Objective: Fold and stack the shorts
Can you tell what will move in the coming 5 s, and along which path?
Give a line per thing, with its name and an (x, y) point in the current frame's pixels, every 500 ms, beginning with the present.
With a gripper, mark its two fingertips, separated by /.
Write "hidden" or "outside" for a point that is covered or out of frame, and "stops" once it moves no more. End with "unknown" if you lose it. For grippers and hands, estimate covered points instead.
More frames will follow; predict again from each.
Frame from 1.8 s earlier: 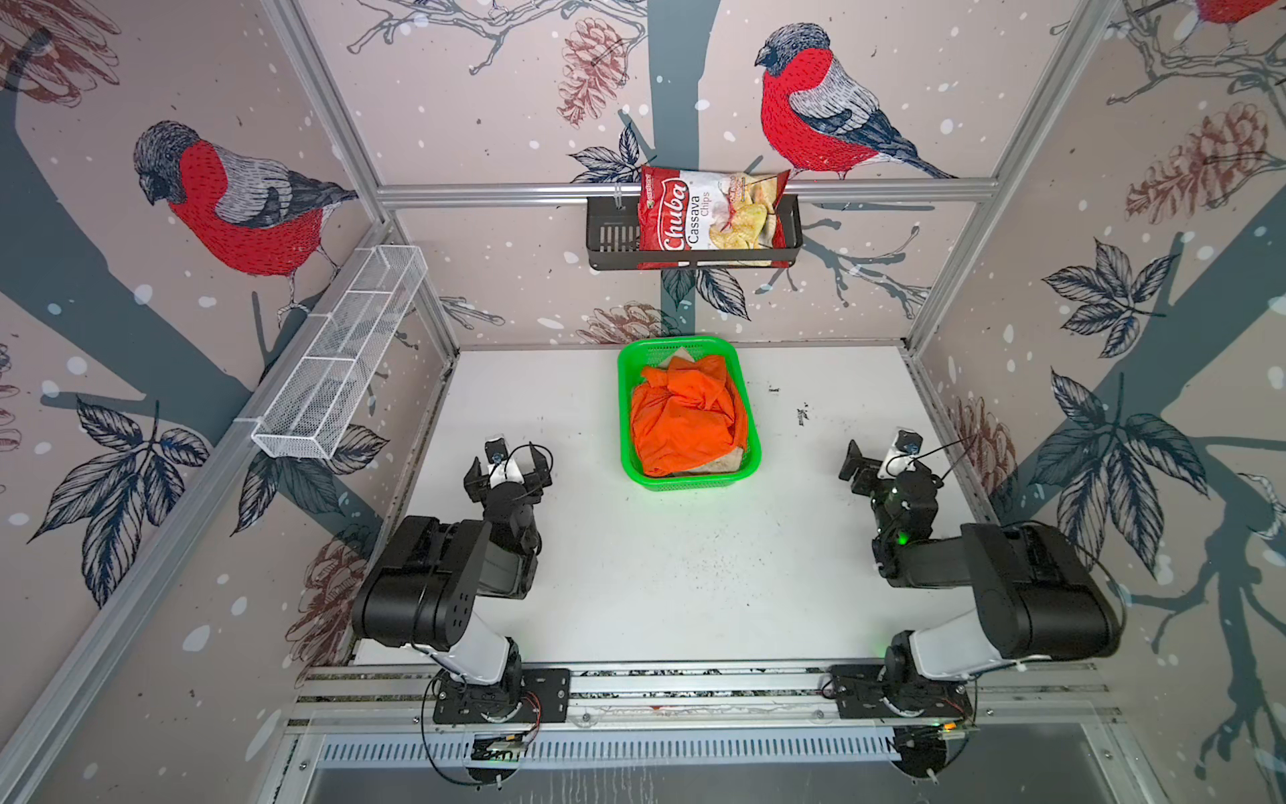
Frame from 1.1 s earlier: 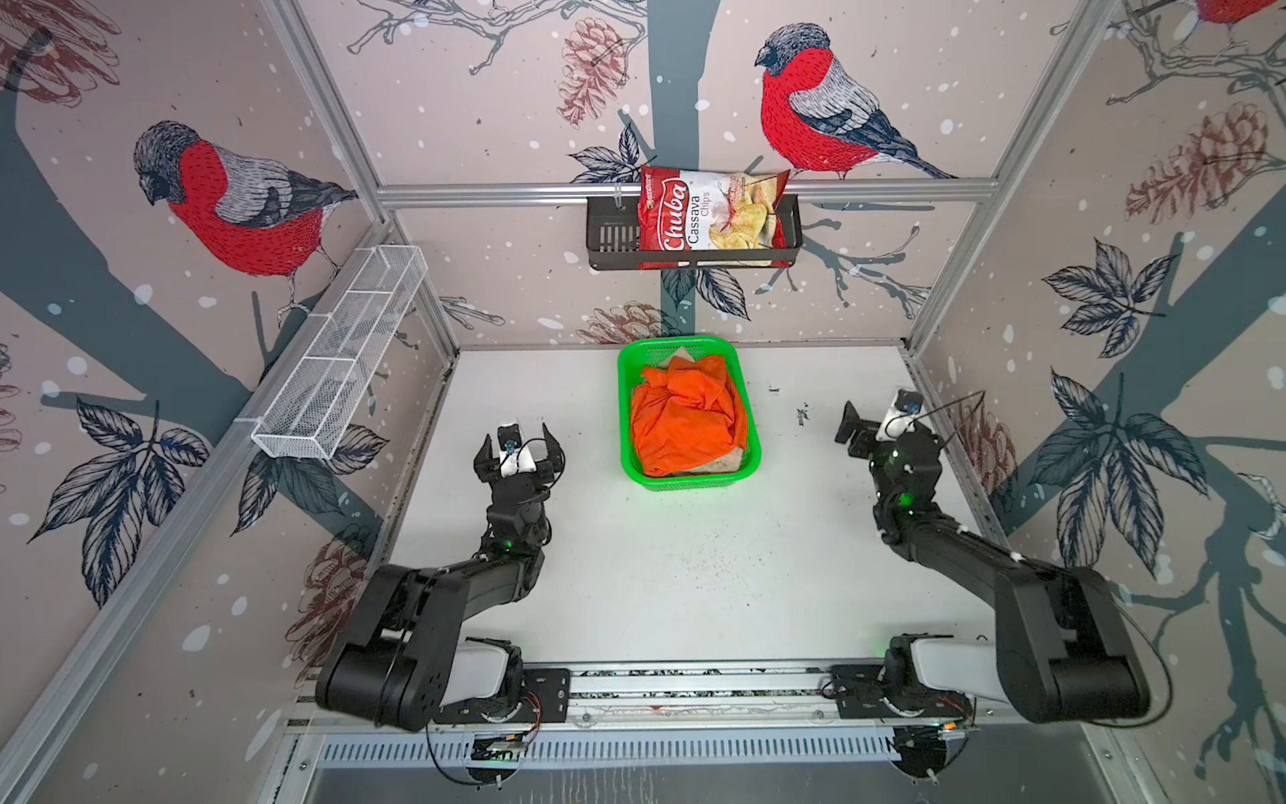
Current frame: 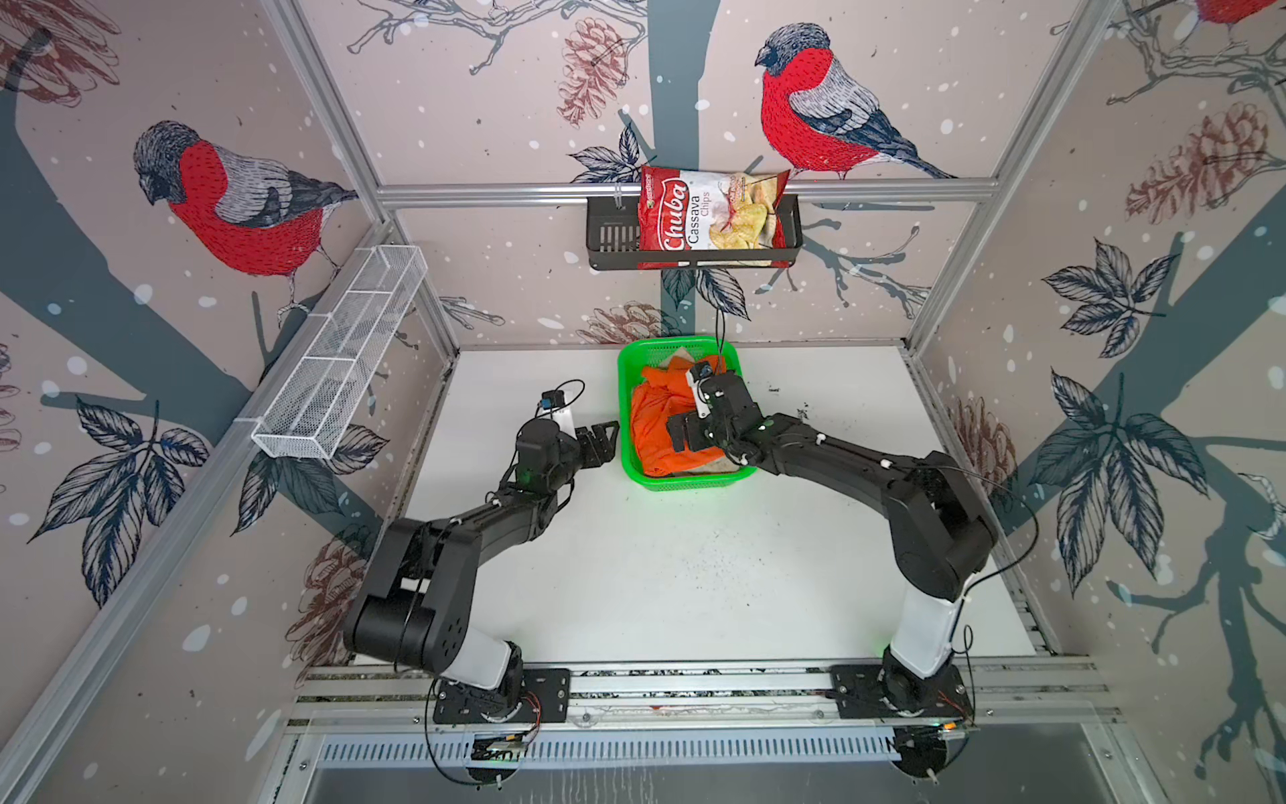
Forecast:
green plastic basket: (687, 412) (722, 404) (762, 397) (770, 396) (821, 398) (860, 400) stops
orange shorts: (687, 416) (721, 408) (761, 400) (770, 398) (819, 400) (856, 402) (856, 400) (858, 393) (869, 373) (889, 340) (894, 322)
beige shorts: (689, 418) (726, 410) (766, 403) (774, 402) (822, 404) (858, 406) stops
robot's left gripper: (589, 428)/(618, 424) (657, 416)/(681, 413) (668, 406)/(694, 405) (615, 432)/(646, 429) (615, 436)/(645, 433) (617, 436)/(647, 433) (615, 431)/(646, 429) (615, 427)/(646, 425) (609, 421)/(641, 419) (603, 419)/(636, 418) (591, 410)/(626, 409)
robot's right gripper: (667, 425)/(709, 413) (726, 410)/(768, 408) (717, 410)/(760, 409) (705, 415)/(742, 417) (751, 410)/(783, 421) (784, 401)/(816, 418) (843, 371)/(886, 390) (858, 390)/(865, 393) (892, 324)/(895, 325) (923, 285)/(925, 285) (958, 197)/(959, 197)

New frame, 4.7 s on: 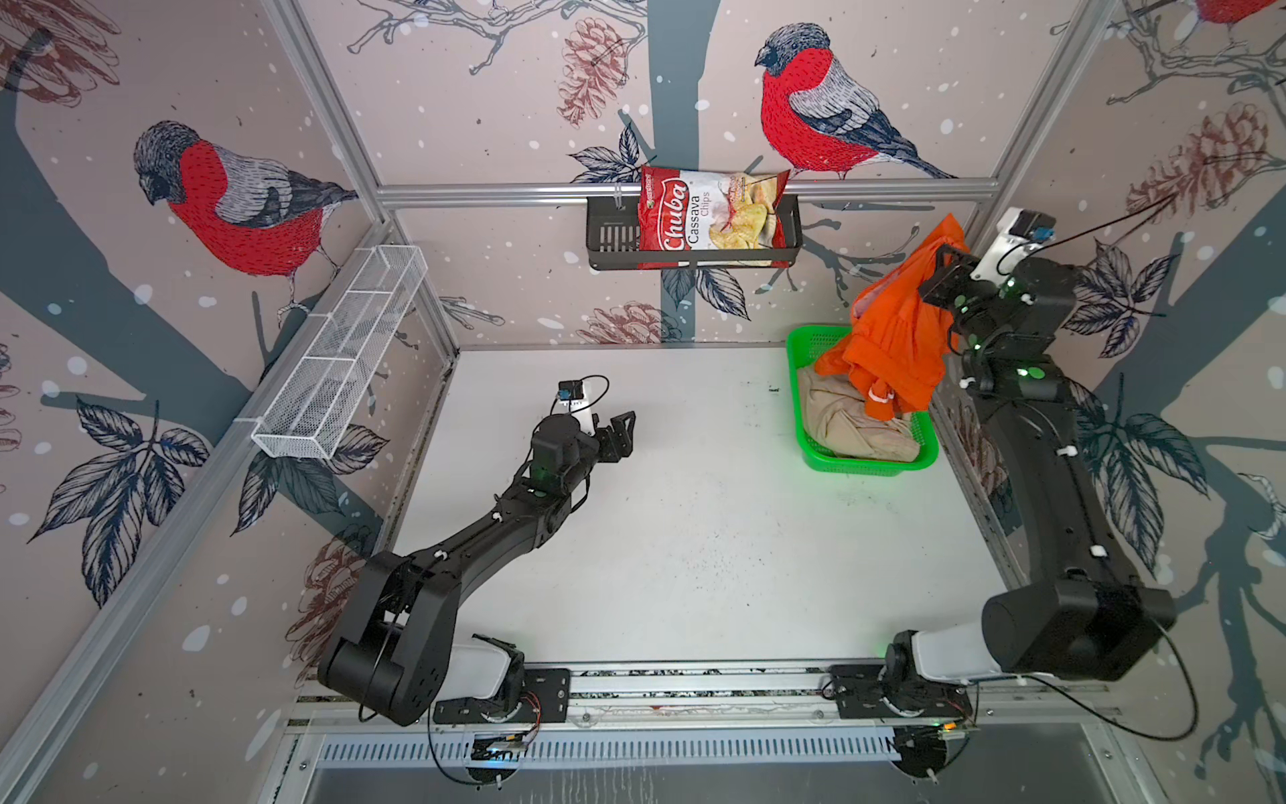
orange shorts: (896, 328) (892, 318) (773, 371) (661, 412) (651, 460) (651, 478) (663, 470) (663, 470) (674, 456) (687, 404) (692, 396)
robot's left gripper: (600, 415)/(633, 414) (583, 404)/(620, 403) (544, 412)/(585, 406) (500, 427)/(540, 414) (525, 447)/(562, 437) (546, 468)/(578, 456) (525, 480)/(555, 462) (524, 478)/(554, 461) (537, 465)/(565, 453) (587, 449)/(614, 455) (633, 465)/(659, 492)
robot's right gripper: (939, 248)/(940, 248) (946, 177)/(947, 177) (794, 236)/(795, 236) (652, 324)/(653, 324) (712, 358)/(743, 359) (643, 446)/(671, 430) (584, 466)/(616, 457) (596, 474)/(618, 469) (629, 412)/(630, 412) (679, 327)/(681, 327) (686, 314)/(688, 313)

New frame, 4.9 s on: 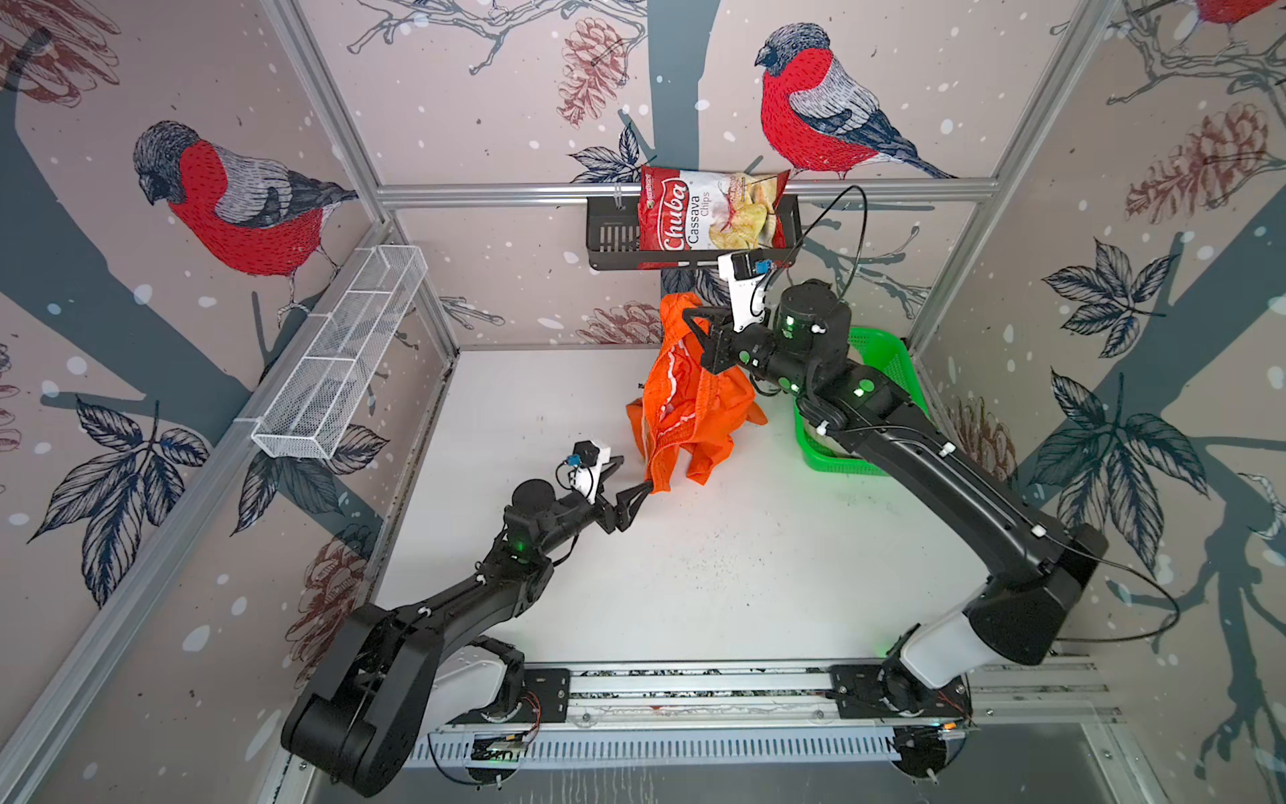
orange shorts: (693, 396) (689, 396) (693, 390) (703, 443) (691, 477) (682, 484) (681, 484) (684, 484) (685, 484) (697, 450) (714, 387)
robot's left gripper: (624, 459)/(651, 482) (649, 462)/(673, 491) (638, 435)/(640, 436) (584, 402)/(587, 403) (594, 487)/(595, 489) (592, 504)/(593, 507) (594, 505)/(595, 508) (596, 507)/(597, 509) (598, 507)/(600, 509) (595, 484)/(596, 486) (561, 363)/(564, 365)
robot's right gripper: (685, 312)/(687, 312) (685, 315)/(687, 314) (723, 301)/(725, 301) (778, 357)/(780, 357) (756, 477)/(760, 477) (749, 479)/(782, 455) (731, 508)/(762, 489) (731, 540)/(756, 542) (723, 534)/(737, 535) (733, 471)/(734, 471) (803, 318)/(803, 318)

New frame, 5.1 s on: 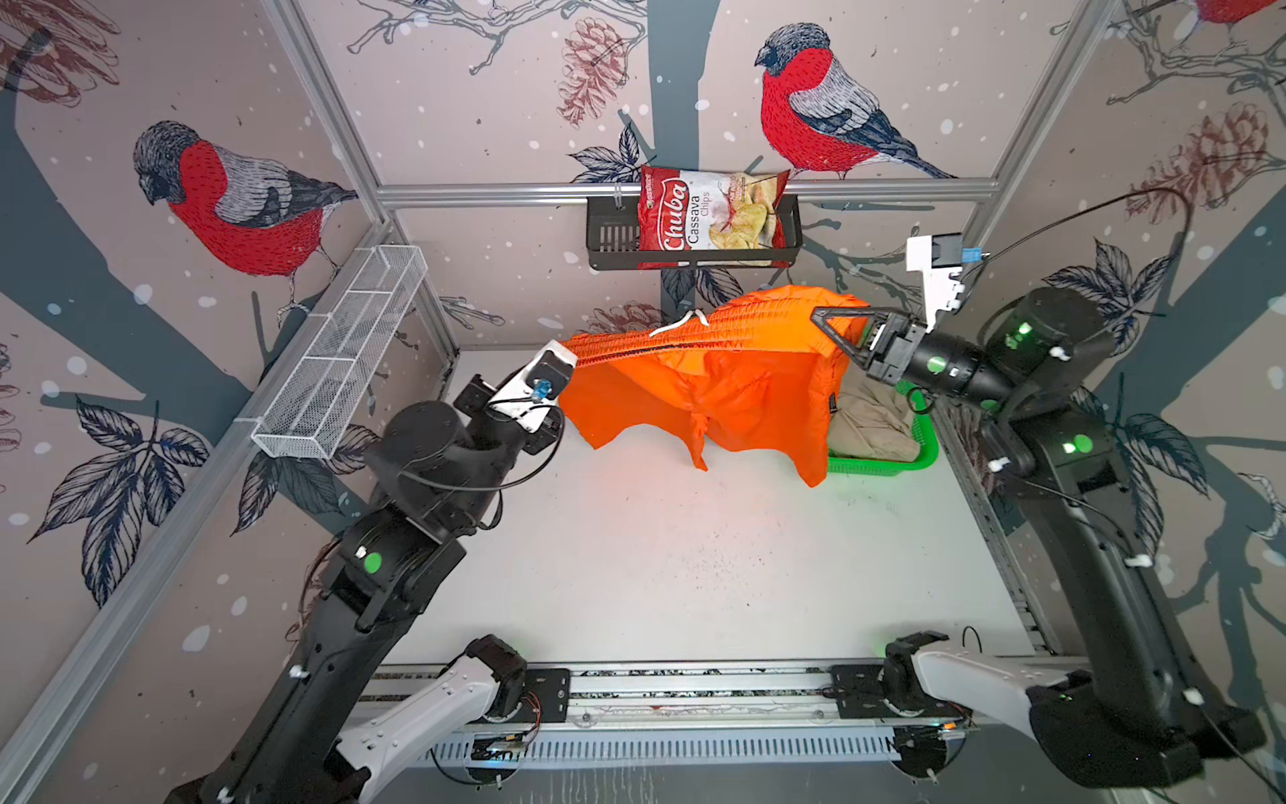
orange shorts: (711, 376) (691, 428) (630, 357) (612, 421) (616, 451) (623, 464) (623, 466) (639, 478) (656, 492) (651, 494) (617, 490)
robot's left gripper: (543, 352)/(546, 354) (532, 358)/(535, 360) (493, 269)/(497, 271) (567, 484)/(568, 486) (611, 543)/(613, 591) (614, 486)/(647, 518) (561, 474)/(598, 471) (567, 479)/(601, 472) (583, 503)/(608, 494) (578, 532)/(596, 521) (555, 549)/(571, 534)
robot's right gripper: (816, 312)/(817, 312) (766, 328)/(767, 328) (736, 230)/(737, 230) (729, 443)/(730, 444) (750, 465)/(770, 475) (708, 469)/(729, 471) (633, 548)/(655, 545) (671, 561)/(693, 558) (706, 531)/(730, 532) (696, 544)/(720, 543) (654, 537)/(678, 532)

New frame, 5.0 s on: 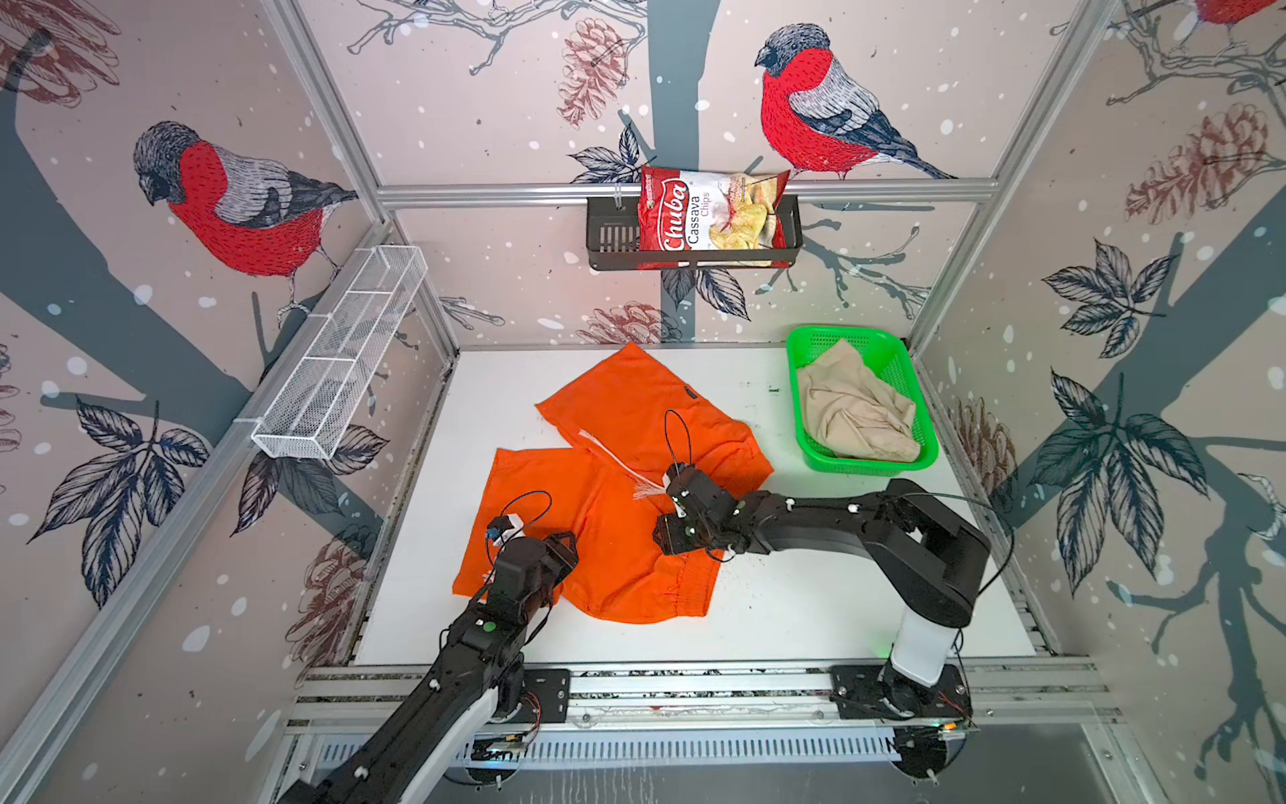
robot's left gripper: (555, 549)/(571, 534) (563, 527)/(582, 515) (587, 496)/(607, 487) (614, 470)/(631, 462) (590, 479)/(606, 469) (575, 467)/(593, 457) (567, 512)/(586, 500) (573, 506)/(592, 494) (571, 495)/(589, 483) (570, 512)/(589, 500) (578, 488)/(597, 478)
robot's right gripper: (654, 537)/(678, 532) (675, 504)/(699, 501) (682, 514)/(705, 513) (691, 498)/(715, 497) (695, 489)/(718, 491) (700, 457)/(723, 457) (673, 527)/(695, 526) (691, 513)/(713, 515) (694, 505)/(716, 507) (724, 508)/(743, 515) (772, 541)/(789, 559)

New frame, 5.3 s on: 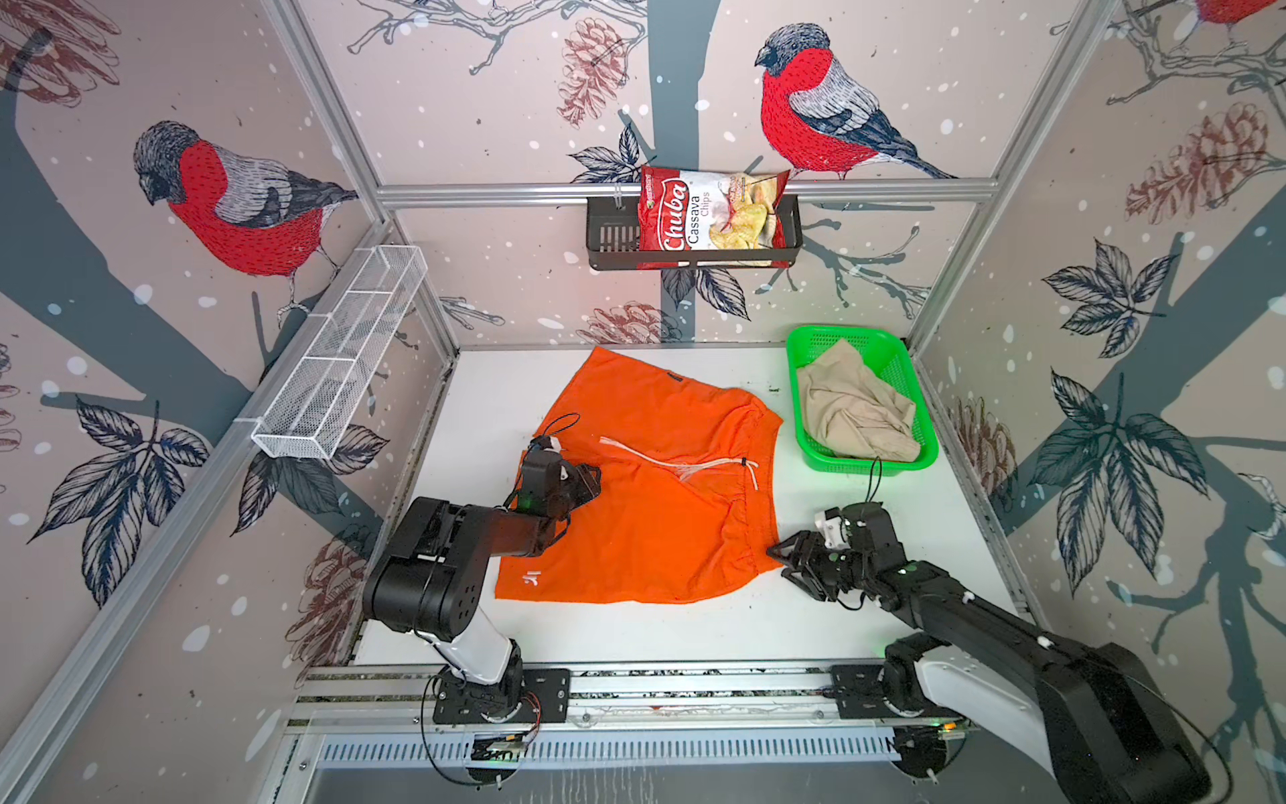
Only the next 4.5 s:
robot's left gripper: (581, 482)/(599, 472) (581, 483)/(600, 473) (582, 471)/(601, 461) (575, 452)/(598, 440) (522, 497)/(549, 474) (506, 561)/(528, 530) (503, 585)/(520, 552) (502, 587)/(518, 555) (504, 600)/(515, 570) (510, 600)/(518, 576)
robot's right gripper: (768, 553)/(782, 572) (755, 537)/(764, 555) (749, 540)/(751, 544) (744, 526)/(745, 528) (740, 516)/(741, 517) stops

